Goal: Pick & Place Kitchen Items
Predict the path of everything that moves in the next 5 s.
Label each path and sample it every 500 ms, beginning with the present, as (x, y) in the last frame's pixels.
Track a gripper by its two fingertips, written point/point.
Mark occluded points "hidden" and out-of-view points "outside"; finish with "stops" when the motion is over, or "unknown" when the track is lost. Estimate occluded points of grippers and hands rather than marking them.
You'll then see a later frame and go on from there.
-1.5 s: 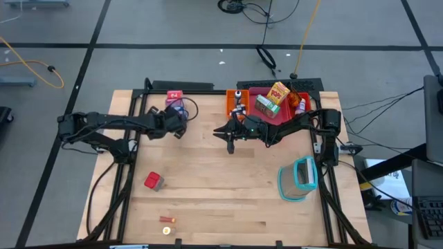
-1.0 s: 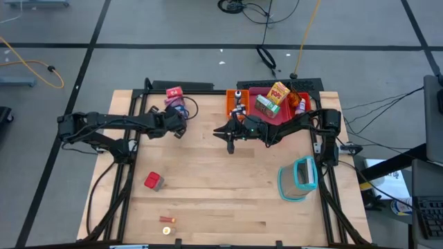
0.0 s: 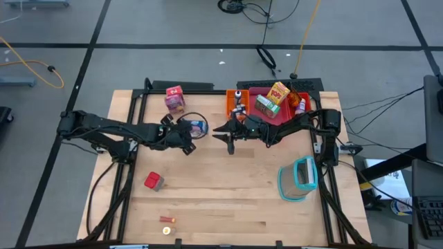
blue carton: (197, 129) (201, 131) (206, 134) (205, 134) (205, 132) (217, 125) (241, 118) (270, 111) (280, 111) stops
robot's left gripper: (189, 129)/(189, 129) (194, 134)/(194, 134) (197, 136)/(197, 136) (196, 136)/(196, 136) (195, 134)/(195, 135) (185, 128)/(186, 130) (186, 129)/(188, 130) stops
robot's right gripper: (212, 135)/(213, 131) (211, 137)/(212, 127) (205, 140)/(206, 128) (205, 136)/(206, 130) (205, 136)/(206, 130) (212, 130)/(213, 124) (245, 119)/(248, 114) (271, 113)/(275, 110) (277, 113)/(282, 111) (278, 114)/(283, 112) (278, 117)/(282, 114)

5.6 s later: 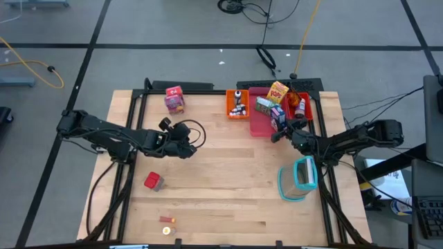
robot's left gripper: (189, 129)/(191, 130) (189, 129)/(191, 130) (189, 128)/(190, 130) (176, 118)/(178, 119) (166, 110)/(171, 112) (160, 107)/(171, 110) (160, 108)/(171, 111) (163, 107)/(172, 111) (168, 110)/(168, 111) (170, 114)/(170, 114) (166, 115)/(168, 116)

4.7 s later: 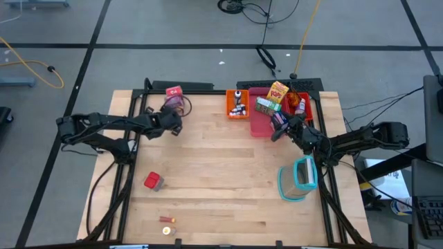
robot's left gripper: (167, 116)/(167, 116) (163, 113)/(168, 117) (161, 103)/(170, 112) (166, 102)/(174, 112) (171, 106)/(176, 112) (177, 112)/(177, 112) (179, 122)/(179, 123) (180, 106)/(181, 109) (175, 100)/(180, 111) (177, 100)/(180, 108) (175, 101)/(177, 106)

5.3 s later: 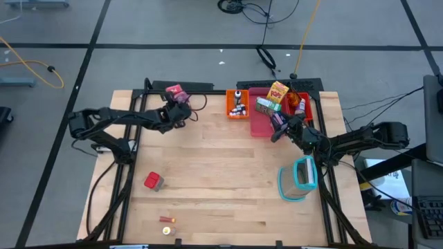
purple-pink carton: (182, 101) (188, 105) (200, 112) (213, 121) (222, 125) (223, 127) (224, 129) (227, 128) (230, 126) (246, 118) (258, 116)
robot's left gripper: (177, 104)/(177, 104) (180, 103)/(180, 103) (195, 110)/(195, 110) (207, 120)/(207, 120) (217, 125)/(217, 125) (219, 128)/(219, 128) (220, 129)/(220, 130) (221, 130)/(221, 130) (214, 123)/(214, 124) (204, 124)/(205, 126) (203, 126)/(204, 127)
robot's right gripper: (271, 118)/(279, 113) (268, 120)/(275, 113) (253, 124)/(258, 115) (242, 130)/(244, 119) (230, 132)/(232, 122) (229, 129)/(231, 119) (229, 131)/(231, 121) (229, 127)/(230, 125) (232, 123)/(232, 123) (247, 115)/(248, 115) (262, 112)/(262, 112)

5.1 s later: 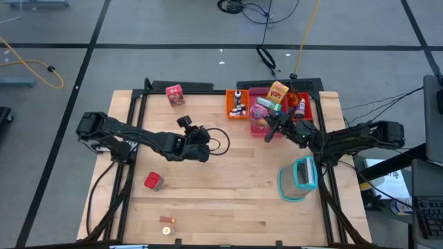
purple-pink carton: (260, 116) (259, 117) (257, 119) (256, 120) (256, 122) (257, 124) (261, 125) stops
robot's left gripper: (203, 126)/(204, 127) (203, 126)/(204, 127) (203, 126)/(204, 127) (203, 126)/(204, 127) (203, 126)/(204, 127) (203, 126)/(204, 127) (203, 126)/(204, 127) (194, 115)/(195, 117) (175, 97)/(179, 101) (174, 85)/(182, 96) (172, 84)/(179, 93)
robot's right gripper: (263, 113)/(263, 113) (262, 114)/(262, 114) (258, 117)/(258, 116) (255, 120)/(257, 118) (253, 123)/(258, 117) (253, 127)/(258, 118) (253, 126)/(259, 116) (255, 125)/(261, 115) (254, 129)/(259, 119) stops

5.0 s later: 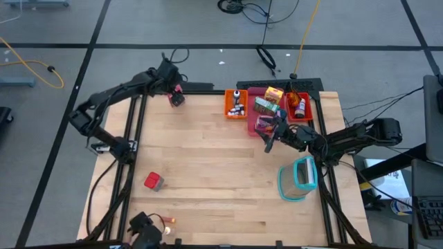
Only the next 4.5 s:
red-pink carton: (175, 95) (176, 96) (177, 97) (184, 105) (204, 120) (221, 128) (232, 137) (236, 138) stops
robot's left gripper: (172, 84)/(179, 93) (172, 91)/(178, 100) (174, 96)/(176, 98) (180, 103)/(181, 105) (201, 118)/(201, 122) (216, 127)/(216, 131) (228, 135)/(228, 139) (232, 136)/(232, 140) stops
robot's right gripper: (254, 129)/(259, 119) (254, 129)/(259, 119) (254, 129)/(259, 119) (254, 129)/(259, 119) (251, 131)/(255, 120) (247, 134)/(250, 123) (245, 137)/(247, 126) (239, 143)/(240, 131) (239, 146)/(239, 135) (238, 147)/(238, 135)

